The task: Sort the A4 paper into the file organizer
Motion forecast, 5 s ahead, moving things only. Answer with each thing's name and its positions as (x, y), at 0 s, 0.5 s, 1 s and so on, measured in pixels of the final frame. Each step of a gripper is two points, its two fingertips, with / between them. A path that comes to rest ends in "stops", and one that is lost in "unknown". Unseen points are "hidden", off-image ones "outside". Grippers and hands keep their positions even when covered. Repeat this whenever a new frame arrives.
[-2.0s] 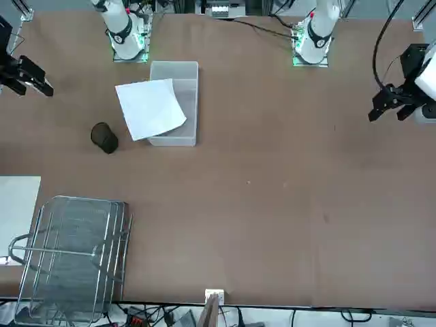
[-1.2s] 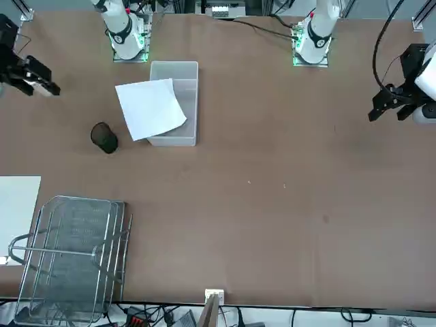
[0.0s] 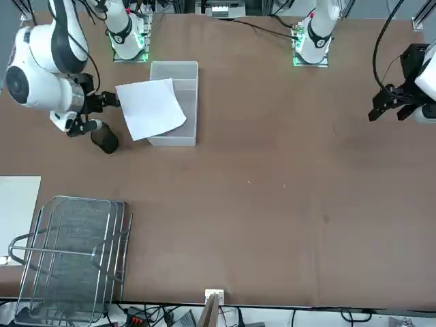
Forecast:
white A4 paper sheet: (150, 108) (150, 108) (150, 108) (150, 108) (151, 108) (141, 113) (109, 119) (80, 127) (62, 143) (52, 163) (49, 188)
left gripper: (121, 102)/(114, 104) (130, 103)/(126, 104) (138, 105)/(134, 106) (139, 106)/(135, 107) (139, 107)/(137, 108) (128, 109)/(126, 110) (97, 110)/(95, 112) (71, 116)/(69, 118) (51, 128)/(50, 131) (39, 146)/(37, 149) (37, 173)/(35, 176)

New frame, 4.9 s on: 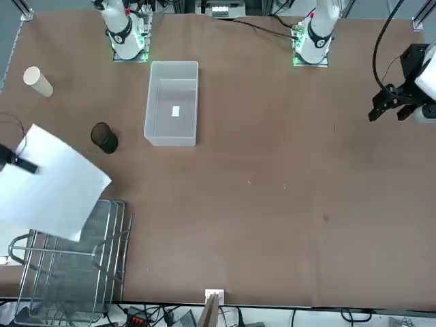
white A4 paper sheet: (48, 184) (52, 202) (50, 205) (46, 209) (42, 216) (47, 225) (54, 238) (57, 244) (59, 248) (60, 252) (62, 257)
left gripper: (37, 169)/(35, 172) (37, 185)/(35, 187) (37, 187)/(35, 190) (33, 190)/(31, 193) (30, 197)/(28, 200) (34, 206)/(32, 209) (42, 216)/(40, 219) (51, 220)/(48, 222) (55, 222)/(52, 224) (58, 224)/(55, 225) (63, 226)/(60, 228)

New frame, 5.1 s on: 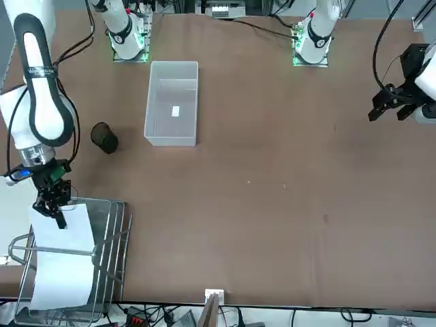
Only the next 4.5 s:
left gripper: (64, 227)/(61, 228) (66, 232)/(63, 233) (57, 235)/(69, 211) (53, 229)/(69, 205) (58, 208)/(72, 190) (57, 189)/(65, 174) (51, 177)/(50, 165) (36, 160)/(31, 153) (31, 140)/(20, 137) (45, 123)/(20, 124)

